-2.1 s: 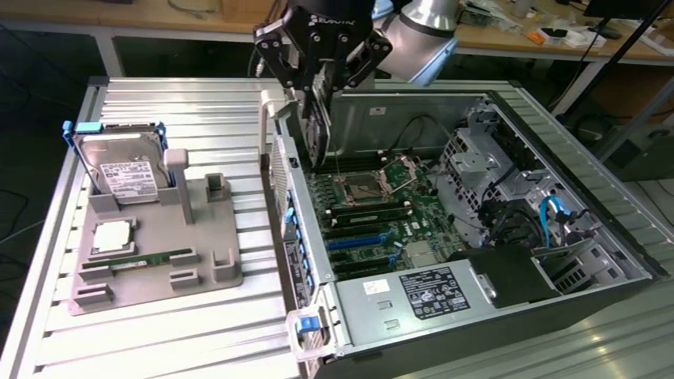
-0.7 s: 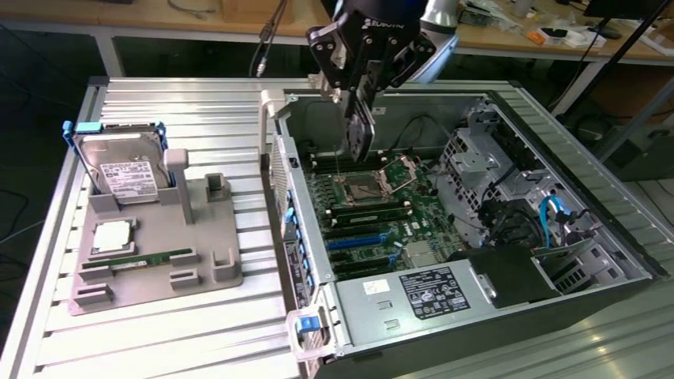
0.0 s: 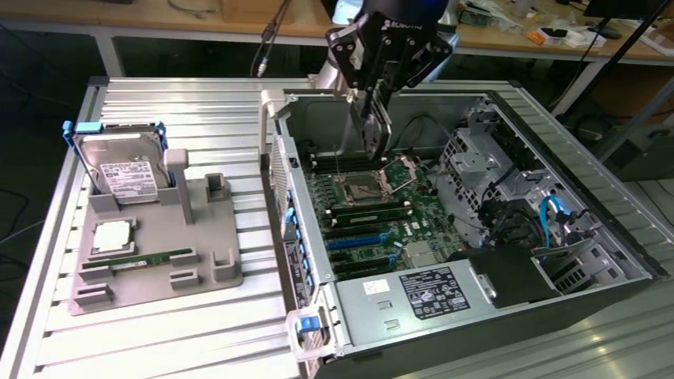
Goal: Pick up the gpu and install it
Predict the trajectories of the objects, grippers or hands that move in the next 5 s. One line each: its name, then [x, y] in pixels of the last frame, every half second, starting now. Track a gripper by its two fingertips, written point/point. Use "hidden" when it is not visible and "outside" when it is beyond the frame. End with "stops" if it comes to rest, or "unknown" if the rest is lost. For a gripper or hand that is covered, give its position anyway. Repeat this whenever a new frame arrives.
graphics card: [372, 120] [382, 119] [389, 118] [389, 118] [390, 118] [390, 118] [389, 117] [386, 115] [383, 113] [380, 111] [377, 109]
gripper: [378, 110]/[365, 110] [390, 109]/[377, 110] [399, 109]/[386, 110] [399, 109]/[386, 110] [399, 109]/[386, 110] [399, 109]/[386, 110] [398, 109]/[385, 110] [396, 109]/[385, 111] stops

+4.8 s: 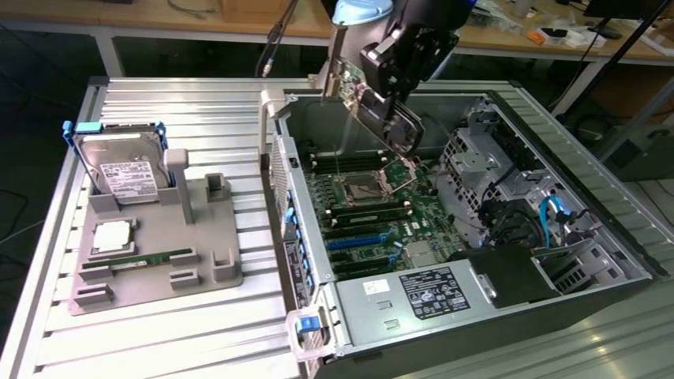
graphics card: [378, 109] [375, 109] [372, 110] [370, 110] [367, 111] [366, 112] [364, 114] [365, 114] [371, 115] [380, 116] [386, 117]
gripper: [392, 108]/[383, 113] [391, 109]/[382, 114] [389, 109]/[382, 115] [388, 109]/[382, 116] [386, 110]/[381, 117] [385, 110]/[381, 118] [384, 111]/[381, 119] [383, 111]/[381, 119] [398, 111]/[396, 118] [405, 111]/[404, 119] [408, 111]/[408, 119]

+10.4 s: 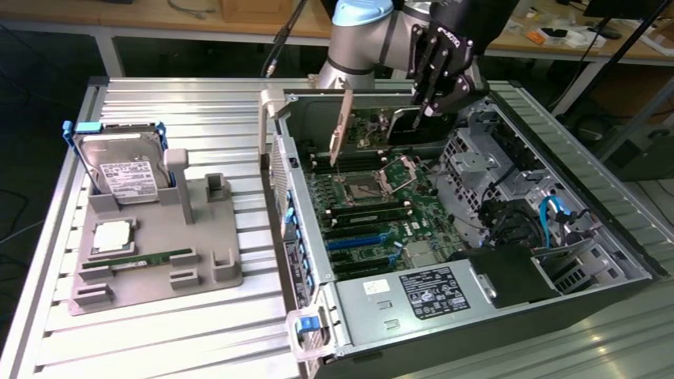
graphics card: [395, 127] [395, 127] [395, 127] [395, 127] [396, 129] [397, 131] [399, 135] stops

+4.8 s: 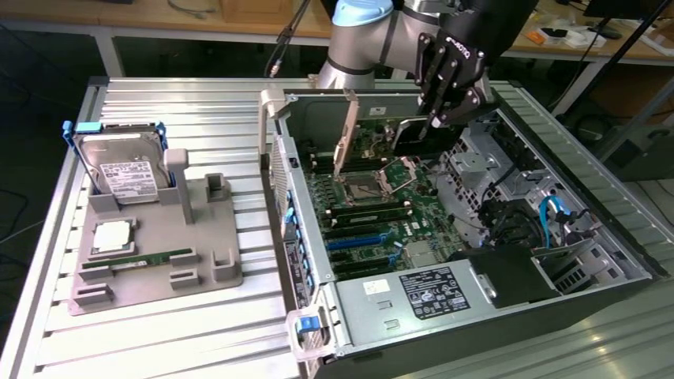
graphics card: [400, 139] [399, 142] [398, 144] [397, 144] [397, 145] [396, 148] [394, 152] [393, 156] [391, 160] [389, 164] [388, 167]
gripper: [421, 125]/[427, 135] [419, 129]/[425, 138] [418, 131]/[424, 140] [418, 131]/[424, 140] [418, 131]/[424, 140] [417, 133]/[423, 142] [415, 137]/[421, 146] [414, 142]/[419, 152] [412, 147]/[417, 156] [410, 150]/[416, 160] [409, 154]/[414, 164]

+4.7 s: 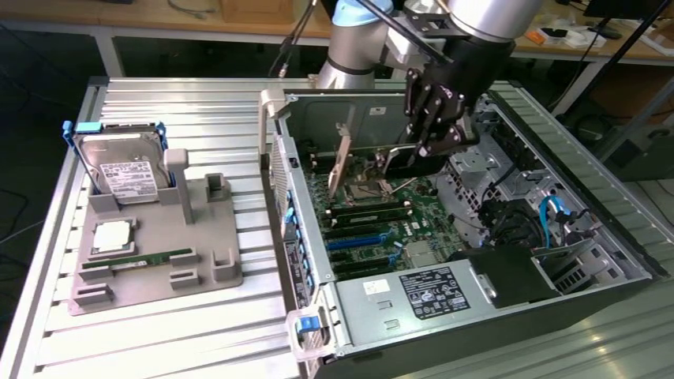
graphics card: [389, 165] [387, 168] [386, 170] [386, 172] [386, 173] [385, 174] [385, 174] [386, 176] [386, 179] [387, 183] [387, 188]
gripper: [410, 152]/[415, 161] [409, 154]/[414, 164] [409, 155]/[414, 165] [409, 158]/[414, 168] [408, 160]/[413, 169] [408, 161]/[413, 170] [408, 161]/[413, 170] [408, 162]/[413, 171] [409, 166]/[414, 175] [410, 171]/[415, 181] [411, 176]/[416, 186]

